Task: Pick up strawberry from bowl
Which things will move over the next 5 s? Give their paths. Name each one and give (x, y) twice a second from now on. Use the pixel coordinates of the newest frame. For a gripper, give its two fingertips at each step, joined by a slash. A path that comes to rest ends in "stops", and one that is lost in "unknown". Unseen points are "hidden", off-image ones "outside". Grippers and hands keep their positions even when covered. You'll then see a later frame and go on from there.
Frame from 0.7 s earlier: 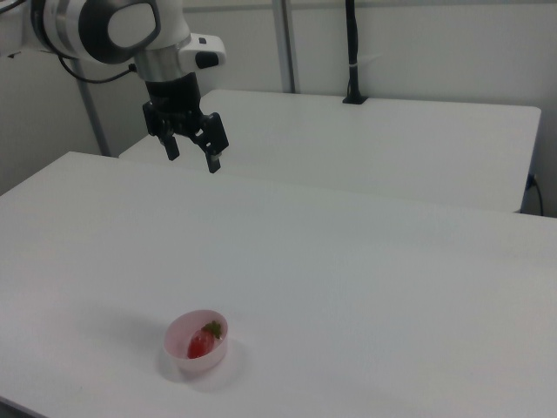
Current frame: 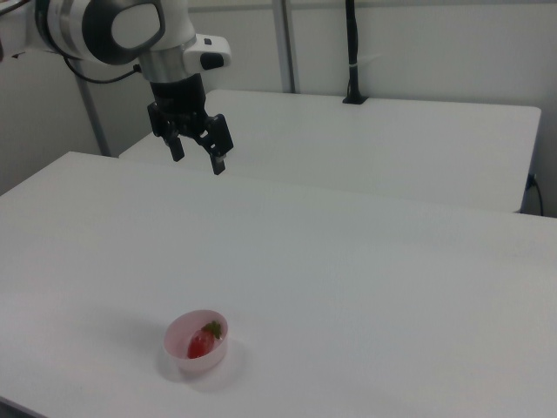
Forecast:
red strawberry: (204, 342) (204, 342) (204, 342) (204, 342) (204, 342) (203, 343) (202, 344) (225, 352) (262, 365) (297, 377) (302, 382)
gripper: (219, 172)/(182, 160) (228, 197)/(181, 190) (235, 269)/(189, 261) (221, 320)/(187, 304) (210, 335)/(188, 322) (208, 342)/(188, 330) (214, 351)/(197, 341) (207, 344)/(193, 336) (225, 326)/(209, 318) (311, 386)/(292, 377) (335, 384)/(301, 368)

